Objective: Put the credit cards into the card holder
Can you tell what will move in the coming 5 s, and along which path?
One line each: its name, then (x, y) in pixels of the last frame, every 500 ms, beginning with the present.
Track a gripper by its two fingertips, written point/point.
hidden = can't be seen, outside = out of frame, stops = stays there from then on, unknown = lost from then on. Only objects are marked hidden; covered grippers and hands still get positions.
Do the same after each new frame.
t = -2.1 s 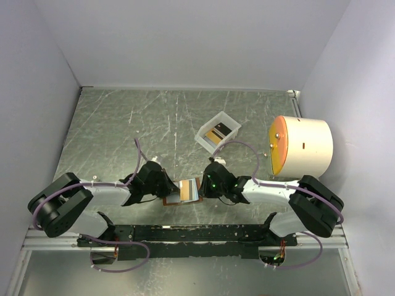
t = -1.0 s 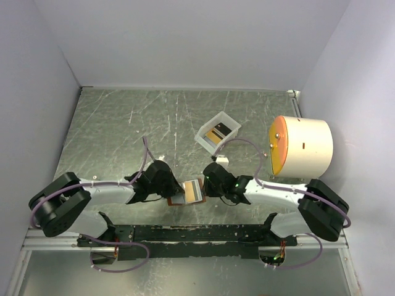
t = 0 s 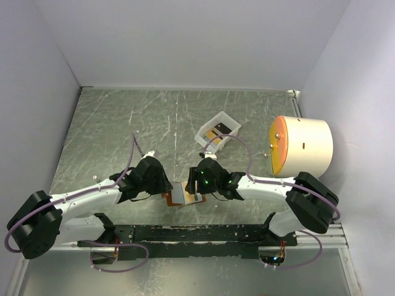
robot's left gripper: (167, 188)/(172, 186) (165, 191)/(167, 191) (165, 192)/(167, 192) (165, 191)/(168, 190) (166, 187)/(166, 187) (173, 188)/(173, 188) (174, 192)/(175, 192) (179, 192)/(180, 192) stops
robot's right gripper: (186, 188)/(198, 187) (183, 189)/(195, 188) (178, 189)/(188, 190) (173, 192)/(181, 192) (179, 192)/(186, 192) (191, 181)/(197, 180) (198, 139)/(204, 137) (214, 135)/(223, 130) (214, 133)/(225, 127) (215, 132)/(218, 130) (215, 127)/(221, 123)

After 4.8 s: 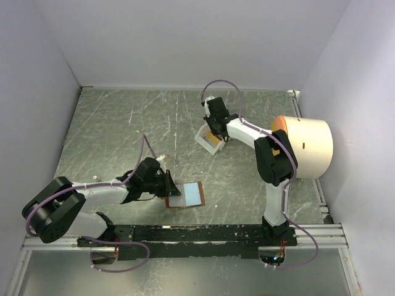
robot's right gripper: (217, 129)/(217, 129) (212, 130)/(222, 125) (211, 131)/(214, 129) (212, 128)/(212, 128) (208, 129)/(218, 122) (211, 131)/(219, 126) (214, 126)/(216, 125) (214, 124)/(214, 124) (213, 125)/(214, 125) (214, 124)/(215, 124) (215, 121)/(215, 121)

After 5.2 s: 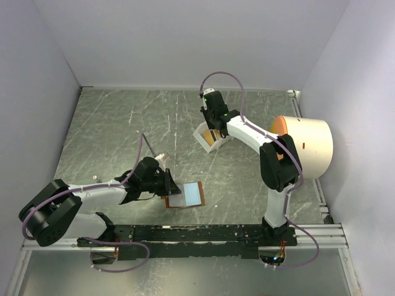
gold card with black stripe: (212, 136) (210, 138) (210, 138) (210, 138) (212, 139) (216, 143) stops
white plastic tray: (214, 132) (214, 132) (214, 132) (214, 132) (215, 134) (218, 138) stops
robot's left gripper: (180, 191)/(180, 191) (180, 192)/(180, 192) (180, 191)/(180, 191) (180, 191)/(180, 191) (181, 184)/(183, 184) (176, 159)/(179, 158) (185, 141)/(188, 141) (193, 138)/(196, 138) (199, 142)/(203, 143) stops
robot's right gripper: (211, 123)/(215, 121) (205, 137)/(214, 133) (207, 137)/(215, 134) (212, 136)/(218, 133) (212, 133)/(220, 129) (216, 139)/(224, 136) (216, 149)/(224, 146) (222, 137)/(230, 133) (219, 138)/(227, 132) (221, 135)/(222, 133) (220, 135)/(222, 134)

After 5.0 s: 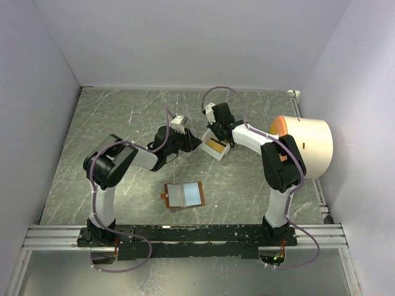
gold card with black stripe: (218, 144) (220, 139) (221, 135) (216, 136) (203, 149) (194, 159) (191, 162) (191, 165) (192, 167) stops
robot's left gripper: (200, 141)/(203, 142) (200, 141)/(203, 142) (195, 133)/(198, 133) (185, 139)/(191, 139) (181, 157)/(187, 157) (185, 157)/(188, 158) (184, 163)/(184, 163) (184, 163)/(184, 163) (182, 166)/(182, 166) (185, 169)/(186, 170) (185, 170)/(185, 171)
robot's right gripper: (220, 135)/(221, 134) (223, 131)/(223, 130) (226, 124)/(226, 124) (218, 127)/(219, 126) (203, 148)/(204, 148) (197, 153)/(198, 153) (195, 157)/(195, 157) (193, 160)/(193, 160) (194, 163)/(194, 163) stops

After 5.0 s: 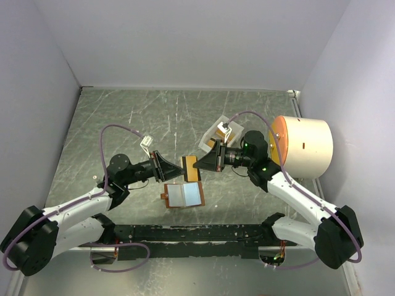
gold card with black stripe: (191, 168) (186, 168) (183, 172) (185, 178) (190, 187) (187, 191) (183, 193) stops
black card: (193, 168) (197, 167) (202, 163) (205, 172) (206, 178) (204, 183) (201, 188) (199, 192) stops
robot's left gripper: (185, 170)/(185, 171) (180, 171)/(180, 171) (178, 174)/(178, 174) (183, 182)/(183, 182) (187, 190)/(187, 190) (181, 194)/(181, 194) (176, 196)/(176, 196) stops
robot's right gripper: (193, 165)/(194, 165) (197, 163)/(198, 163) (204, 159)/(204, 158) (208, 170)/(208, 170) (207, 175)/(208, 175) (204, 181)/(205, 181) (200, 188)/(200, 188) stops

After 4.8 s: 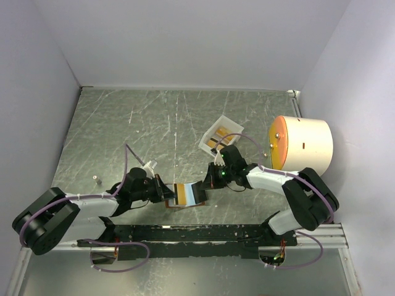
gold card with black stripe: (180, 194) (181, 194) (182, 194) (184, 193) (188, 193) (188, 192) (189, 192) (192, 192) (195, 192) (197, 192) (198, 192)
black card: (199, 192) (199, 192) (203, 190) (211, 187) (210, 188) (211, 188) (214, 188) (211, 189) (210, 190) (213, 188) (216, 183)
robot's left gripper: (176, 195)/(176, 195) (177, 196)/(177, 196) (178, 196)/(178, 196) (180, 195)/(180, 195) (184, 195)/(184, 195) (183, 194)/(187, 192) (179, 190)/(184, 189) (183, 194)/(187, 193) (187, 192)/(190, 192) (190, 193)/(194, 193) (183, 192)/(187, 191)
robot's right gripper: (201, 188)/(202, 188) (201, 188)/(202, 188) (204, 186)/(205, 186) (213, 183)/(213, 183) (210, 185)/(210, 185) (210, 186)/(211, 186) (215, 183)/(216, 183) (212, 185)/(213, 185) (211, 186)/(211, 186) (210, 187)/(211, 187) (222, 177)/(222, 177)

